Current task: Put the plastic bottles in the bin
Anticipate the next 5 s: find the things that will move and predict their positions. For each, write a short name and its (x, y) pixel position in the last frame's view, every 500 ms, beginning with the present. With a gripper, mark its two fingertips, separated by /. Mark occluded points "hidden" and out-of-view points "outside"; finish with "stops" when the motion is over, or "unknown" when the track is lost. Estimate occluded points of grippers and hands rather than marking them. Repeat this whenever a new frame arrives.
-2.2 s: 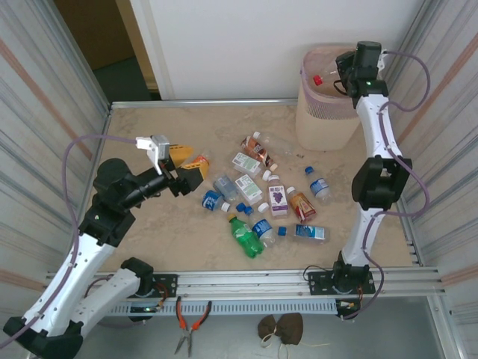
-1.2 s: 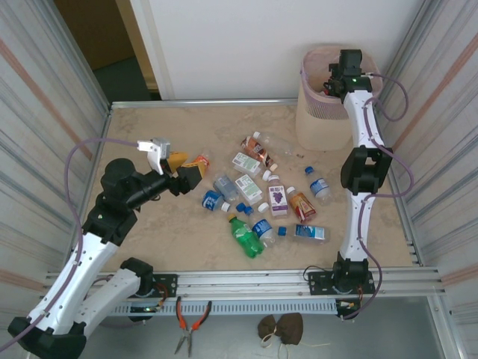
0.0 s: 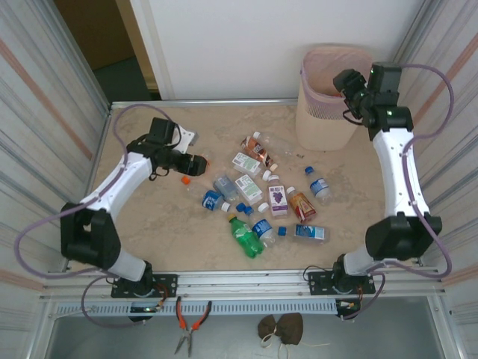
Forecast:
bottle with orange label and cap: (199, 164) (199, 164) (199, 163) (199, 161) (199, 161) (200, 159) (202, 135) (219, 132) (235, 129) (257, 122) (296, 97)
robot's left gripper: (186, 161)/(204, 167) (183, 170)/(198, 175) (185, 171)/(197, 174) (186, 171)/(199, 174) (186, 178)/(197, 180) (188, 178)/(195, 179) (194, 157)/(200, 158) (224, 148)/(228, 150) (242, 153)/(246, 156) (242, 153)/(246, 156) (233, 148)/(242, 154)
robot's right gripper: (340, 80)/(351, 97) (342, 110)/(354, 126) (338, 116)/(350, 131) (338, 116)/(350, 131) (335, 116)/(347, 131) (335, 116)/(347, 131) (319, 111)/(332, 123) (264, 115)/(277, 120) (245, 117)/(259, 122) (246, 115)/(256, 118) (268, 101)/(277, 106)

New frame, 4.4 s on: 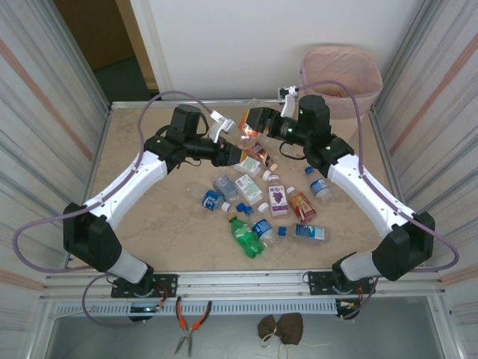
bottle with orange label and cap: (249, 127) (288, 102) (327, 76) hidden hidden hidden (336, 97) (336, 97) hidden hidden (336, 97)
robot's left gripper: (242, 153)/(246, 156) (236, 149)/(245, 156) (229, 145)/(238, 152) (225, 145)/(236, 152) (220, 148)/(232, 155) (219, 150)/(230, 157) (215, 152)/(227, 158) (191, 166)/(207, 163) (178, 196)/(195, 181) (189, 202)/(203, 184) (196, 201)/(205, 186)
robot's right gripper: (246, 114)/(256, 118) (258, 107)/(267, 111) (325, 66)/(336, 72) (332, 41)/(345, 44) (316, 75)/(328, 76) (309, 94)/(324, 95) (314, 83)/(332, 84) (318, 72)/(340, 72) (314, 96)/(338, 93) (317, 102)/(341, 100) (319, 107)/(343, 105)

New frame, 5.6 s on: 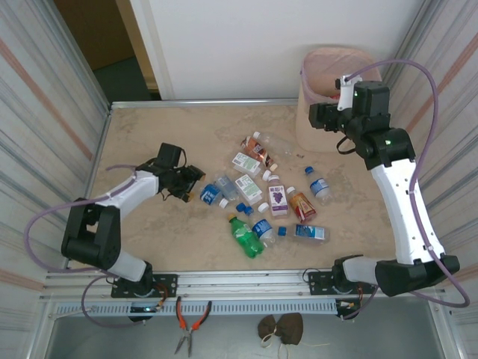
blue-label bottle with white cap: (206, 191) (210, 169) (219, 152) (225, 147) (226, 148) (239, 138) (300, 93) (344, 68) (353, 71) (350, 88) hidden
robot's left gripper: (195, 193)/(204, 179) (198, 162)/(207, 154) (209, 139)/(214, 139) (224, 137)/(226, 146) (225, 137)/(228, 146) (217, 132)/(225, 147) (194, 134)/(208, 146) (195, 138)/(209, 148) (194, 139)/(208, 147) (198, 143)/(212, 149) (199, 146)/(213, 151)
robot's right gripper: (316, 108)/(341, 106) (292, 116)/(312, 112) (254, 138)/(268, 128) (223, 158)/(232, 142) (223, 158)/(228, 145) (228, 152)/(233, 141) (292, 95)/(304, 90) (342, 64)/(356, 65) (346, 79)/(360, 80) (345, 88)/(363, 89) (342, 88)/(362, 89)

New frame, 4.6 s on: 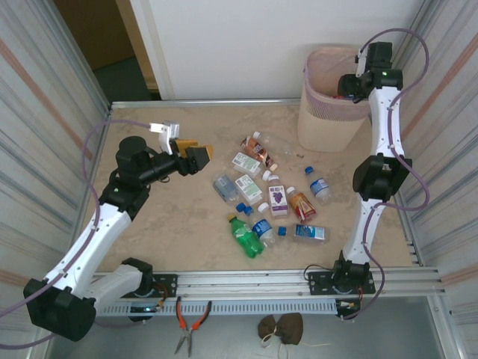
pale blue bottle with blue cap: (228, 191) (228, 191) (228, 191) (228, 191) (227, 192) (226, 193) (221, 189) (218, 176) (221, 157) (229, 143) (234, 141)
robot's left gripper: (198, 143)/(212, 149) (199, 147)/(213, 151) (194, 161)/(211, 156) (199, 179)/(217, 171) (211, 186)/(229, 175) (214, 190)/(230, 181) (209, 187)/(222, 179) (208, 167)/(220, 161) (214, 142)/(224, 140) (227, 126)/(232, 134) (237, 126)/(238, 140)
robot's right gripper: (344, 89)/(363, 89) (343, 88)/(362, 88) (343, 76)/(365, 75) (337, 87)/(361, 86) (340, 108)/(363, 107) (340, 111)/(364, 110) (340, 112)/(363, 110) (325, 113)/(348, 111) (296, 119)/(314, 114) (263, 132)/(273, 118) (239, 152)/(245, 131)

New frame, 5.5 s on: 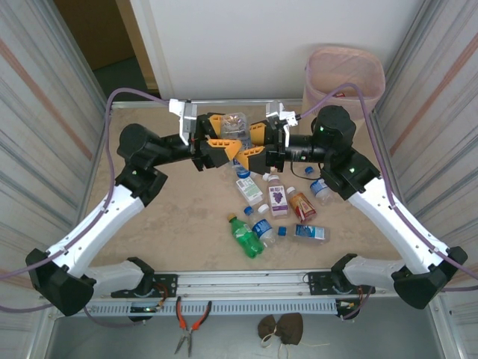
pale blue bottle with blue cap: (238, 144) (254, 126) (306, 87) (341, 60) hidden hidden hidden hidden hidden hidden hidden
robot's left gripper: (239, 127)/(240, 144) (226, 122)/(231, 150) (223, 127)/(232, 153) (220, 131)/(230, 156) (214, 138)/(229, 153) (216, 141)/(231, 154) (218, 148)/(232, 157) (222, 183)/(237, 184) (218, 215)/(232, 206) (228, 220)/(238, 210) (230, 220)/(237, 213)
robot's right gripper: (237, 154)/(240, 137) (242, 147)/(246, 132) (308, 81)/(319, 79) (342, 54)/(354, 57) (336, 74)/(348, 75) (329, 92)/(344, 93) (330, 88)/(348, 90) (336, 75)/(357, 75) (330, 93)/(351, 94) (324, 100)/(344, 100) (322, 102)/(343, 102)

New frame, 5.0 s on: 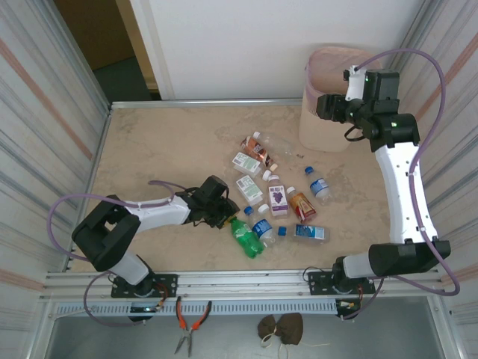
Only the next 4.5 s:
green bottle with yellow cap: (246, 236) (243, 233) (229, 215) (228, 193) (229, 186) (231, 182) (233, 178) (247, 161) (309, 96) (341, 68)
robot's left gripper: (230, 220)/(237, 213) (227, 216)/(232, 211) (217, 191)/(222, 188) (225, 163)/(229, 165) (228, 159)/(229, 167) (227, 161)/(228, 169) (226, 160)/(227, 168) (207, 145)/(217, 166) stops
robot's right gripper: (322, 102)/(343, 102) (319, 108)/(339, 107) (292, 129)/(310, 125) (247, 167)/(259, 156) (236, 201)/(241, 174) (226, 201)/(231, 177) (226, 198)/(230, 179) (237, 172)/(245, 157) (309, 93)/(321, 95) (340, 60)/(346, 72)

